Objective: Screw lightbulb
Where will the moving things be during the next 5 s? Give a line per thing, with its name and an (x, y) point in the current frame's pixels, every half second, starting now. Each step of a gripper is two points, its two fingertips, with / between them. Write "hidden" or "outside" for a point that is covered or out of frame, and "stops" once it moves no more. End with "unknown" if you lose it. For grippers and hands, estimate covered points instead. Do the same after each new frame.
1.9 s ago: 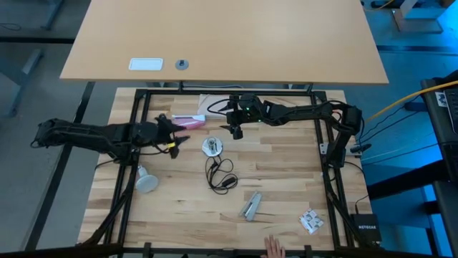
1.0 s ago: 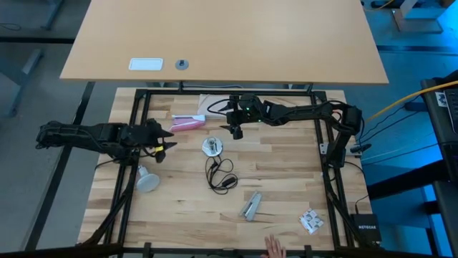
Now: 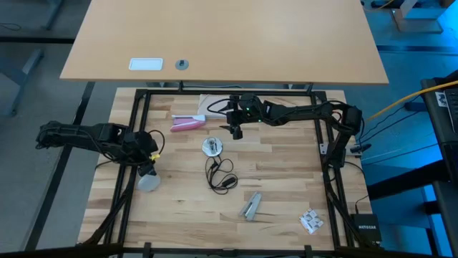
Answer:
white light bulb: (147, 180) (147, 180) (147, 180) (148, 179) (148, 179) (152, 171) (156, 161) (156, 158) (156, 156) (154, 154) (150, 152)
robot's left gripper: (153, 170)/(155, 174) (153, 170)/(156, 174) (150, 178)/(154, 180) (139, 186)/(147, 186) (138, 184)/(147, 184) (144, 185)/(153, 184) (164, 177)/(171, 177) (185, 165)/(188, 169) (187, 158)/(189, 163) (176, 142)/(179, 148) (151, 136)/(157, 140)
robot's right gripper: (220, 126)/(219, 111) (218, 136)/(216, 121) (216, 142)/(214, 127) stops

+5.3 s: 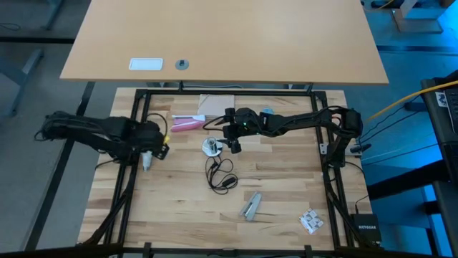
white light bulb: (148, 152) (150, 152) (150, 152) (151, 151) (152, 151) (152, 150) hidden hidden (172, 142) hidden hidden
robot's left gripper: (153, 145)/(160, 149) (143, 148)/(151, 152) (163, 148)/(170, 152) (153, 152)/(161, 157) (151, 157)/(158, 161) (149, 156)/(158, 159) (162, 155)/(170, 157) (170, 154)/(177, 158) (166, 147)/(173, 153) (164, 137)/(171, 142) (163, 136)/(170, 141)

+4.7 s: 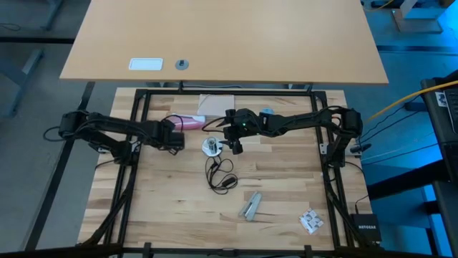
white light bulb: hidden hidden hidden hidden hidden (188, 130) (193, 128) (200, 126) (205, 128) stops
robot's left gripper: (159, 135)/(166, 140) (173, 139)/(179, 144) (181, 137)/(187, 142) (187, 137)/(192, 142) (189, 139)/(193, 143) (190, 140)/(194, 143) (195, 132)/(199, 134) (201, 133)/(204, 136) (204, 135)/(207, 139) stops
robot's right gripper: (219, 141)/(217, 127) (219, 141)/(217, 127) (219, 141)/(217, 127) (219, 141)/(217, 127) (219, 141)/(217, 127) (220, 135)/(219, 120) (220, 133)/(219, 119) (216, 124)/(217, 109) (211, 122)/(213, 107) (220, 114)/(224, 100) (222, 129)/(223, 114)

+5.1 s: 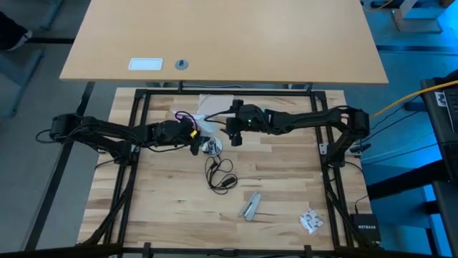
robot's left gripper: (207, 134)/(210, 138) (207, 133)/(210, 138) (207, 131)/(210, 136) (207, 130)/(211, 135) (208, 129)/(211, 135) (209, 128)/(211, 133) (209, 127)/(212, 133) (211, 128)/(214, 135) (216, 132)/(219, 138) stops
robot's right gripper: (221, 129)/(221, 113) (216, 125)/(218, 110) (215, 124)/(217, 109) (220, 122)/(222, 107) (247, 116)/(249, 99) (268, 130)/(268, 112) (252, 145)/(252, 129) (238, 145)/(239, 130) (227, 146)/(228, 132) (222, 145)/(223, 131) (217, 144)/(218, 129)

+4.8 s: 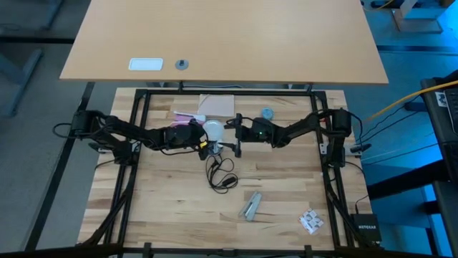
robot's right gripper: (218, 143)/(218, 129) (218, 146)/(218, 131) (221, 151)/(221, 136) (221, 149)/(225, 136) (222, 152)/(227, 139) (222, 136)/(228, 123) (219, 122)/(225, 110) (216, 127)/(221, 114) (217, 129)/(220, 115) stops

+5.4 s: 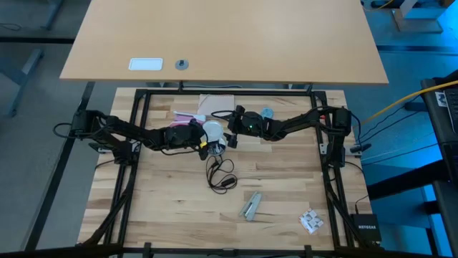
coiled black power cord: (221, 176) (221, 176) (221, 176) (221, 176) (221, 176) (221, 176) (224, 174) (229, 171) (234, 168) (235, 160) (235, 152)
robot's right gripper: (218, 131)/(222, 117) (218, 131)/(221, 118) (219, 129)/(223, 115) (225, 132)/(229, 118) (226, 162)/(227, 148) (226, 169)/(228, 156) (228, 162)/(228, 159) (233, 160)/(233, 159) (238, 149)/(238, 149) (240, 136)/(241, 135) (241, 128)/(241, 127)

